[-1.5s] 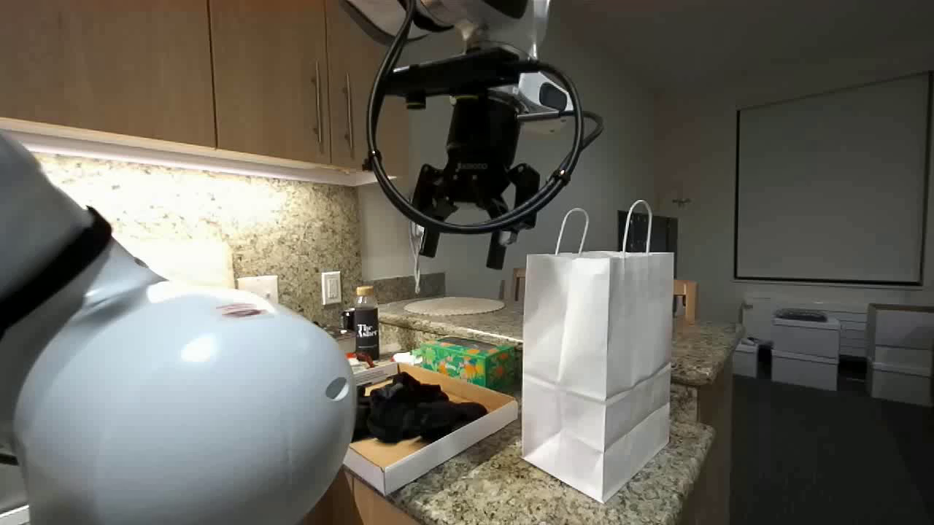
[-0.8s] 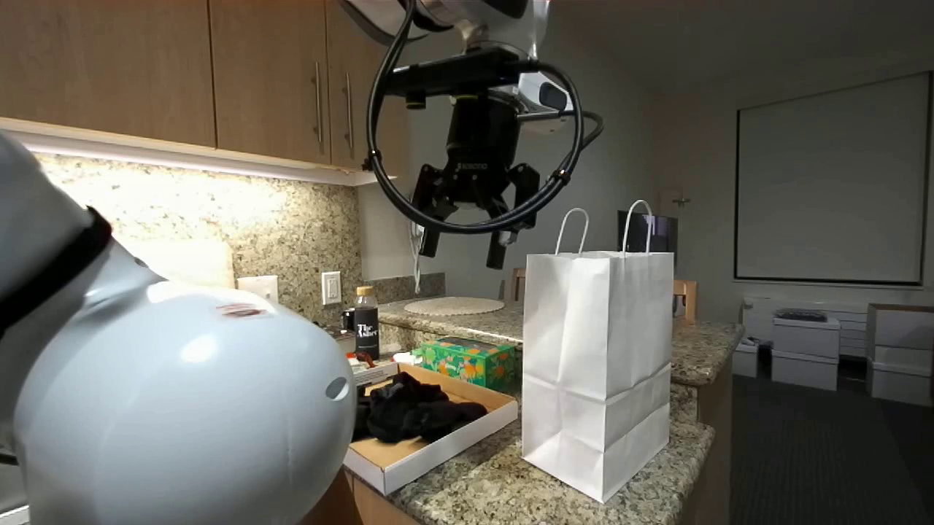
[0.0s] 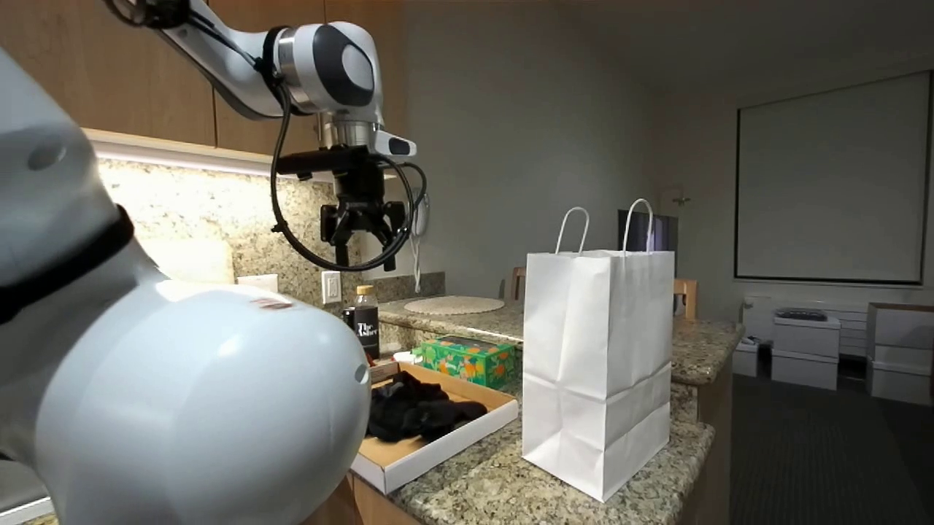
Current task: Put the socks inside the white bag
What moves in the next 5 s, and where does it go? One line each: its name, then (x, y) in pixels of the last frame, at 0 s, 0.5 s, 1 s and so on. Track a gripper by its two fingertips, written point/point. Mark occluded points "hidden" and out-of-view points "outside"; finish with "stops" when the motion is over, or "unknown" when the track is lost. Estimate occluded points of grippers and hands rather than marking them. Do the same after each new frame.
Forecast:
black sock bundle: (397, 400) (397, 400) (397, 400) (397, 400) (397, 400) (398, 401) (399, 403) (397, 398) (389, 379) (377, 335) (366, 275)
gripper: (389, 271)/(346, 270) (389, 272)/(347, 270) (409, 271)/(370, 277) (409, 330)/(371, 335) (393, 381)/(359, 380) (409, 405)/(382, 398) (398, 416)/(382, 410) (392, 410)/(387, 409) (391, 383)/(387, 382) (372, 327)/(367, 326) (365, 256)/(359, 256)

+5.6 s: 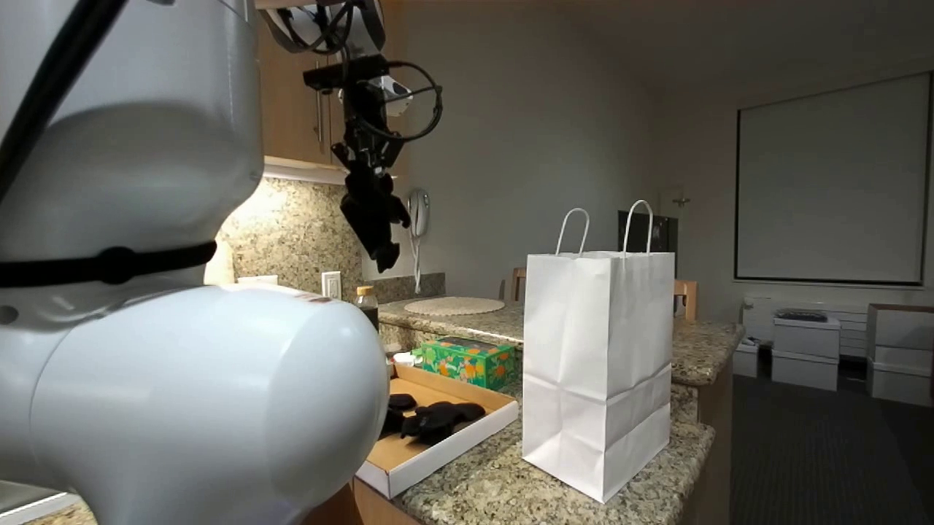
black sock bundle: (374, 216) (442, 145) (525, 110) (573, 129) (599, 163) (601, 215) (606, 244) hidden hidden hidden hidden
gripper: (376, 191)/(368, 193) (448, 107)/(440, 109) (537, 55)/(528, 59) (586, 95)/(577, 97) (607, 134)/(598, 136) (613, 190)/(605, 190) (610, 223)/(601, 223) (617, 220)/(585, 218) (623, 194)/(569, 193) (520, 139)/(471, 147) (420, 217)/(381, 220)

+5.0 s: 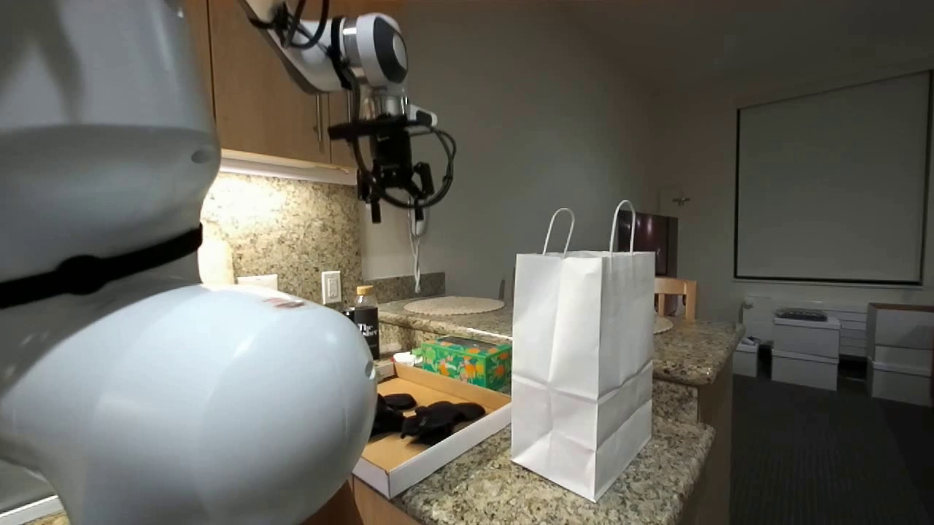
black sock bundle: (376, 421) (376, 421) (376, 421) (376, 421) (382, 420) (382, 416) (375, 342) (397, 241) (476, 184) (580, 148) hidden
gripper: (420, 217)/(381, 220) (392, 330)/(359, 327) (371, 393)/(340, 386) (376, 425)/(345, 419) (374, 428)/(359, 424) (373, 420)/(368, 418) (373, 339)/(368, 339) (388, 230)/(382, 232) (470, 137)/(463, 139) (598, 106)/(589, 109) (601, 169)/(592, 170)

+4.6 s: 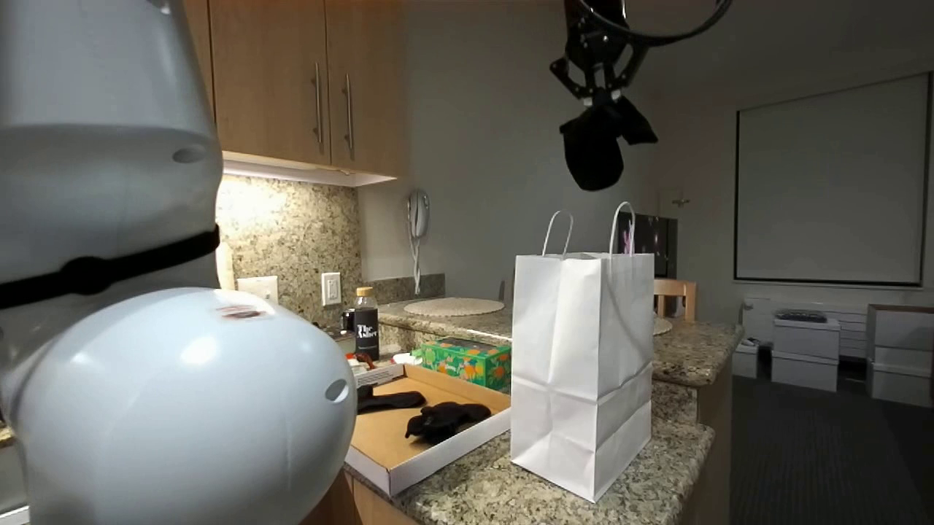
black sock bundle: (447, 420) (447, 420) (447, 420) (447, 420) (447, 420) (447, 420) (447, 420) (447, 420) (442, 420) (436, 419) (427, 360)
gripper: (610, 120)/(600, 122) (597, 172)/(589, 173) (597, 172)/(570, 177) (552, 133)/(506, 145) (443, 197)/(406, 201) (432, 303)/(402, 301) (430, 379)/(404, 366) (438, 418)/(413, 402) (435, 437)/(418, 424) (422, 433)/(417, 430) (405, 390)/(401, 389)

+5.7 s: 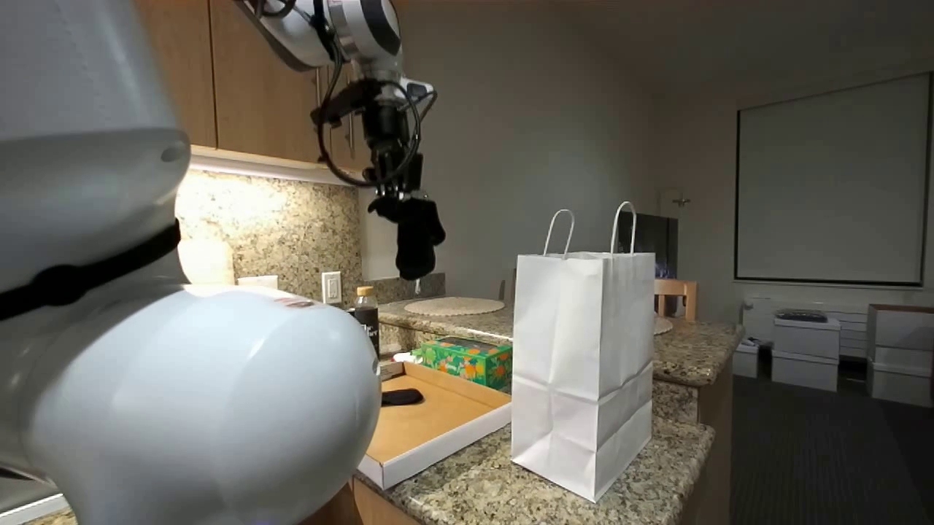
black sock bundle: (413, 232) (488, 132) (561, 136) hidden hidden hidden hidden hidden hidden hidden hidden
gripper: (401, 219)/(396, 220) (465, 99)/(459, 102) (582, 98)/(574, 101) (604, 173)/(595, 175) (602, 159)/(569, 166) (489, 139)/(445, 148) (413, 231)/(378, 234) (380, 331)/(348, 327) (382, 390)/(354, 382) (384, 404)/(358, 396) (379, 405)/(365, 401)

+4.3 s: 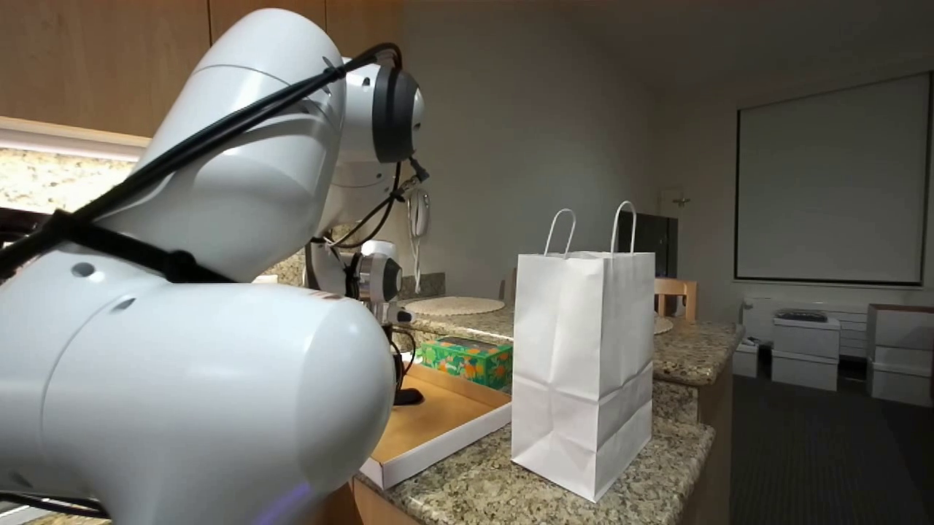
thin black sock: (382, 397) (382, 397) (385, 388) (386, 376) (376, 321) (387, 258) (463, 178) (543, 147) (565, 180) (571, 212) (571, 235)
gripper: (386, 400)/(358, 392) (380, 406)/(361, 400) (381, 403)/(376, 401) (383, 383)/(381, 383) (374, 323)/(371, 324) (388, 256)/(385, 257) (466, 166)/(462, 167) (542, 140)/(538, 140) (566, 182)/(562, 182) (569, 184)/(547, 183) (553, 160)/(510, 154)

